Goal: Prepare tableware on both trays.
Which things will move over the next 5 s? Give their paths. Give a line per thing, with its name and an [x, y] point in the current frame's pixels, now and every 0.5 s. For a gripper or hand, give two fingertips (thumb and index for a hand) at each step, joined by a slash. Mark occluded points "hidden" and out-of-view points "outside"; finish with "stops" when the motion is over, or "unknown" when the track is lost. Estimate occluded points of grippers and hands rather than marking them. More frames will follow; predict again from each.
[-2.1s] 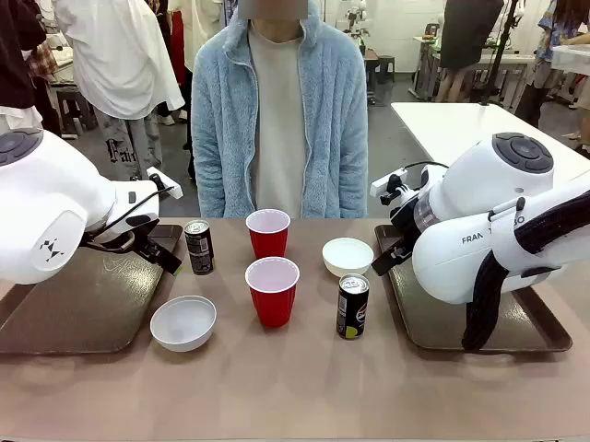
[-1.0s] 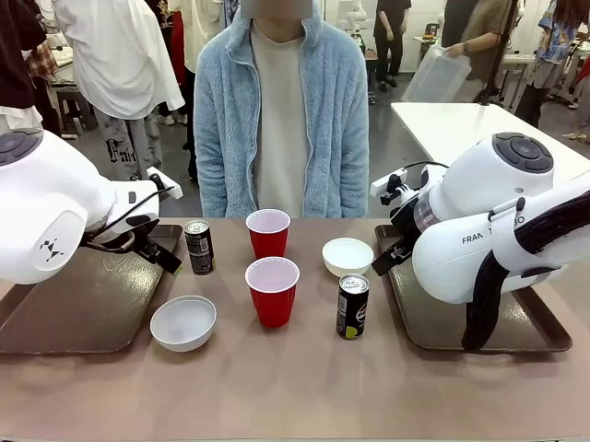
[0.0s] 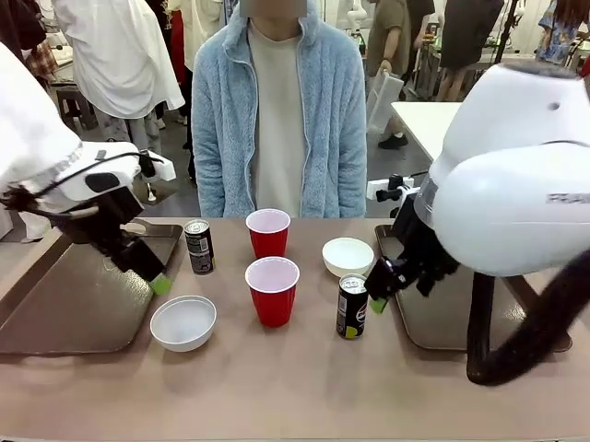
red plastic cup: [268, 234] [268, 234] [268, 234] [268, 234] [268, 234] [268, 234] [268, 234] [269, 225] [275, 180] [280, 135] [300, 109]
hand on the right: outside outside outside outside outside outside outside [276, 216]/[287, 228] [284, 177]/[279, 188] [291, 137]/[270, 148] [310, 116]/[282, 125]
robot's left gripper: [163, 289]/[132, 269] [147, 293]/[115, 273] [139, 260]/[116, 261] [43, 216]/[43, 255] outside outside stops
robot's right gripper: [420, 294]/[376, 307] [435, 305]/[385, 319] [444, 277]/[403, 268] [557, 278]/[555, 225] outside outside stops

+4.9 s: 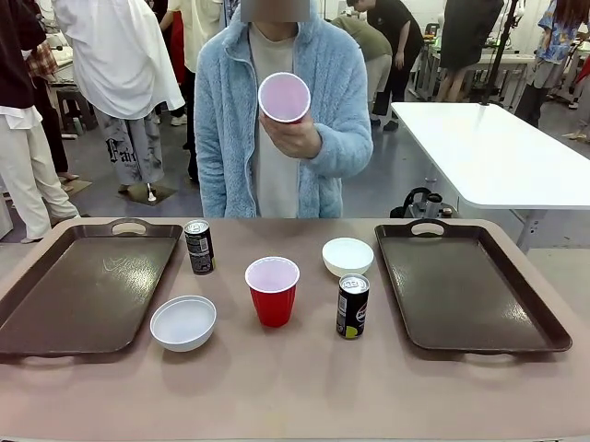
red plastic cup: [284, 99] [365, 153] [445, 208] [479, 231] stops
black soda can: [199, 247] [199, 247] [199, 247] [199, 247] [199, 247] [199, 247] [199, 247] [199, 247] [199, 247] [199, 247] [183, 240]
white bowl: [183, 323] [183, 323] [183, 323] [183, 323] [183, 323] [183, 323] [185, 324] [182, 315] [170, 291] [159, 268] [123, 253]
hand on the left: outside outside outside outside outside outside outside outside outside [212, 211]/[173, 228] [199, 217]/[160, 225]
hand on the right: [297, 106]/[264, 116] [363, 158]/[354, 162] [428, 210]/[444, 207] [429, 221]/[448, 217] outside outside outside outside outside outside outside
robot's left gripper: outside outside [6, 202]/outside [108, 268]/[62, 267] [162, 296]/[118, 288] [176, 321]/[135, 311] [172, 324]/[161, 321] [170, 324]/[169, 324] [170, 320]/[168, 319] [150, 282]/[148, 282] [72, 236]/[70, 237]

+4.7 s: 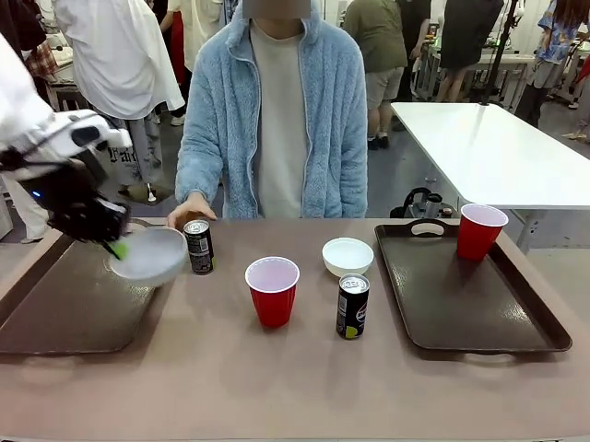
black soda can: [199, 247] [172, 235] [125, 228] [82, 238] [73, 241] stops
white bowl: [147, 256] [106, 251] [62, 261] [17, 296] [24, 283] [60, 283] [81, 298] stops
hand on the left: [217, 218]/[174, 229] [187, 216]/[151, 223] [138, 217]/[106, 218] [93, 228]/[61, 229] [117, 221]/[99, 221] outside outside outside outside outside outside
robot's left gripper: [123, 256]/[121, 256] [45, 229]/[43, 229] [44, 256]/[42, 256] outside outside [42, 287]/[40, 287] [59, 298]/[51, 299] [75, 289]/[32, 295] [46, 284]/[5, 284] [33, 276]/outside [34, 282]/outside

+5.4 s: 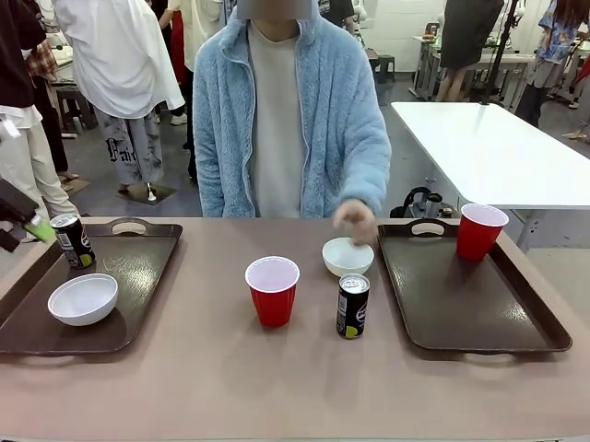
black soda can: [352, 306] [352, 306] [348, 301] [299, 163] [265, 111] [311, 166] [400, 218] [460, 252] stops
hand on the right: [336, 226]/[355, 242] [335, 291]/[363, 306] [333, 296]/[360, 313] [302, 159]/[285, 175] [278, 104]/[250, 117] [315, 160]/[305, 168] [382, 214]/[398, 211] [434, 259]/[454, 239] [344, 216]/[352, 218] outside outside
robot's left gripper: [49, 248]/[15, 254] outside outside stops
robot's right gripper: outside [543, 230]/[510, 185] [490, 241]/[444, 218] [479, 245]/[433, 223] [463, 248]/[418, 229] [458, 245]/[411, 235] [545, 293]/[491, 287] [540, 289]/[487, 283] [501, 262]/[450, 258] [443, 234]/[397, 234] [456, 237]/[409, 238]

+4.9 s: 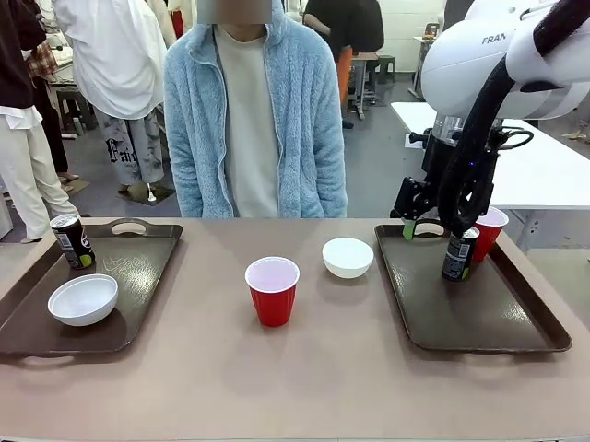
red plastic cup: [273, 290] [273, 290] [273, 290] [273, 290] [271, 273] [253, 184] [245, 96] [203, 140] [114, 224] [114, 241] [114, 241]
white bowl: [348, 258] [348, 258] [348, 258] [348, 258] [348, 258] [348, 258] [347, 258] [345, 256] [350, 244] [393, 255] [435, 288]
hand on the left: outside outside [234, 202]/[231, 210] [270, 234]/[244, 260] [279, 253]/[249, 281] [261, 175]/[235, 201] [255, 101]/[253, 117] [213, 141]/[198, 155] [140, 220]/[104, 218] [155, 229]/[130, 227] [177, 214]/[167, 213]
robot's right gripper: [455, 237]/[408, 237] [437, 242]/[393, 244] [404, 239]/[365, 241] [388, 243]/[351, 247] [385, 237]/[349, 241] [382, 247]/[350, 250] [366, 254]/[361, 255] [368, 253]/[364, 253] [368, 236]/[367, 236] [423, 250]/[421, 250] [470, 294]/[468, 293]

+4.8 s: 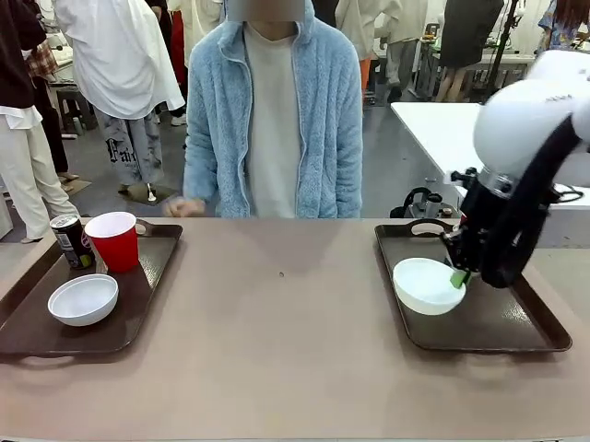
white bowl: [429, 285] [443, 291] [435, 301] [431, 305] stops
robot's right gripper: [456, 284]/[455, 284] [472, 295]/[470, 294] [475, 308]/[444, 303] [490, 293]/[445, 287] [516, 263]/[465, 255] [519, 264]/[467, 256] [518, 264]/[467, 256] [513, 259]/[465, 247] [563, 218]/[550, 173] outside outside

